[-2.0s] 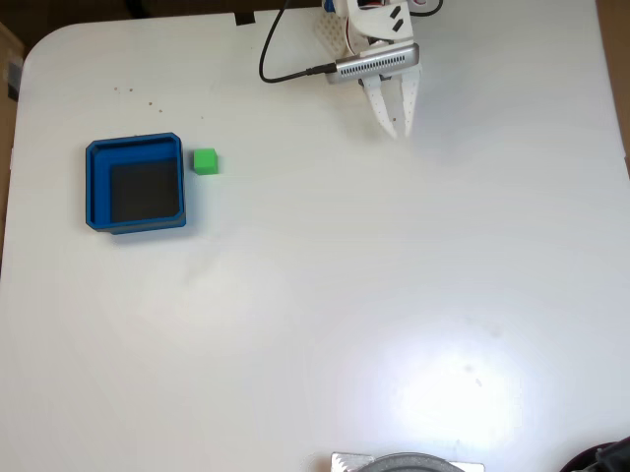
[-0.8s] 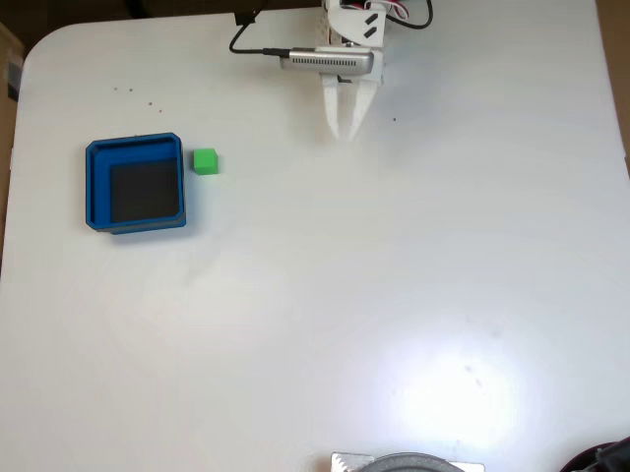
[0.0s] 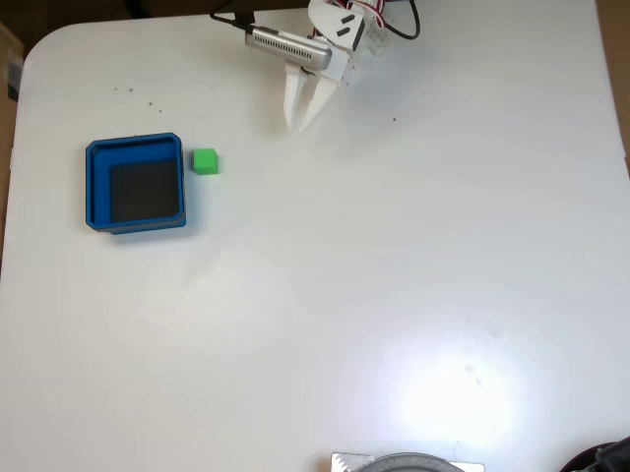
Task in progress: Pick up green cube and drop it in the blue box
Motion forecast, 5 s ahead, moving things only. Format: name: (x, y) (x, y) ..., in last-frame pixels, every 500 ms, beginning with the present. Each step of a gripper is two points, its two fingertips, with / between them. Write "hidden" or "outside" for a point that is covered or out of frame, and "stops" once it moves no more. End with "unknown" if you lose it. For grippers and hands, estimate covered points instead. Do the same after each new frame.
gripper: (295, 133)/(292, 132) (281, 128)/(279, 127) (258, 115)/(256, 114) (239, 101)/(237, 99) (238, 100)/(236, 98) (212, 113)/(210, 111) (197, 142)/(195, 141) (219, 136)/(217, 134) (207, 145)/(205, 143) (192, 159)/(192, 157) (191, 158)/(190, 156)

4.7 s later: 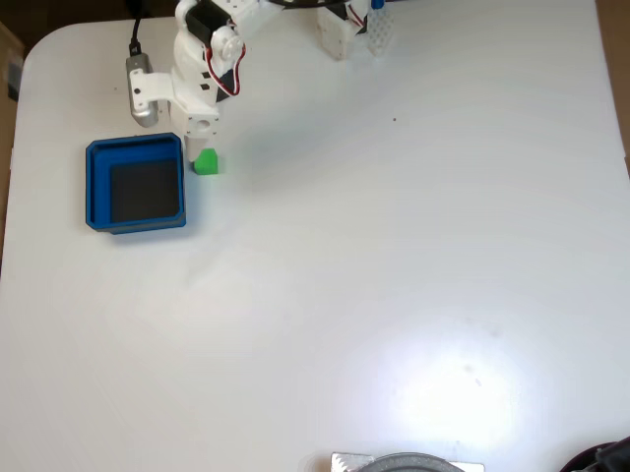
gripper: (192, 159)/(192, 157) (194, 162)/(193, 160) (193, 163)/(183, 141) (206, 161)/(195, 138) (198, 150)/(189, 126) (215, 163)/(204, 139) (212, 176)/(201, 153) (212, 173)/(202, 150) stops

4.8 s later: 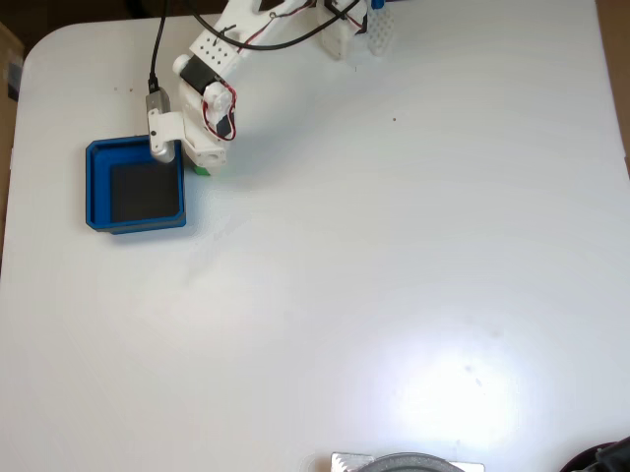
green cube: (205, 162) (205, 163) (206, 164) (206, 164) (206, 164) (195, 160) (194, 150) (197, 142) (195, 139) (185, 126) (173, 132)
gripper: (213, 174)/(203, 151) (215, 174)/(206, 151) (216, 174)/(210, 160) (215, 174)/(211, 164) (215, 174)/(211, 164) (204, 170)/(200, 161) (206, 155)/(202, 145) (208, 148)/(203, 138) (206, 147)/(202, 137) (198, 134)/(193, 124) (186, 136)/(181, 127)

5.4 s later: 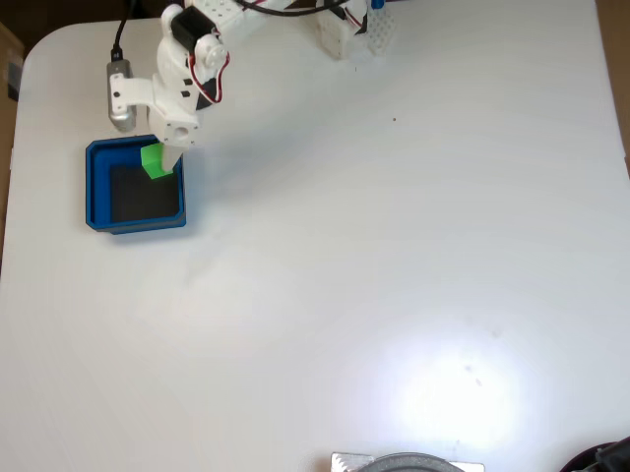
green cube: (156, 160) (145, 169) (138, 174) (143, 180) (155, 193) (164, 205) stops
gripper: (167, 170)/(162, 160) (147, 186)/(144, 176) (144, 186)/(140, 176) (144, 186)/(140, 174) (143, 186)/(138, 170) (119, 159)/(113, 143) (133, 116)/(126, 101) (171, 87)/(161, 72) (217, 87)/(204, 73) (237, 89)/(234, 85) (241, 91)/(239, 89)

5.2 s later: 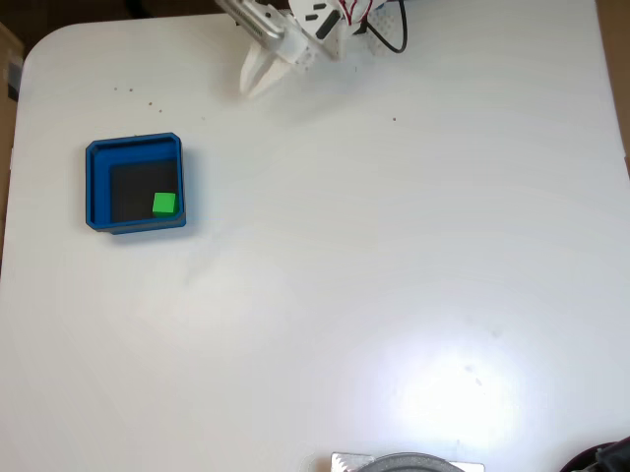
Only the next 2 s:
gripper: (246, 98)/(244, 96) (312, 137)/(309, 137) (377, 143)/(374, 143) (400, 140)/(397, 140) (401, 140)/(398, 140)

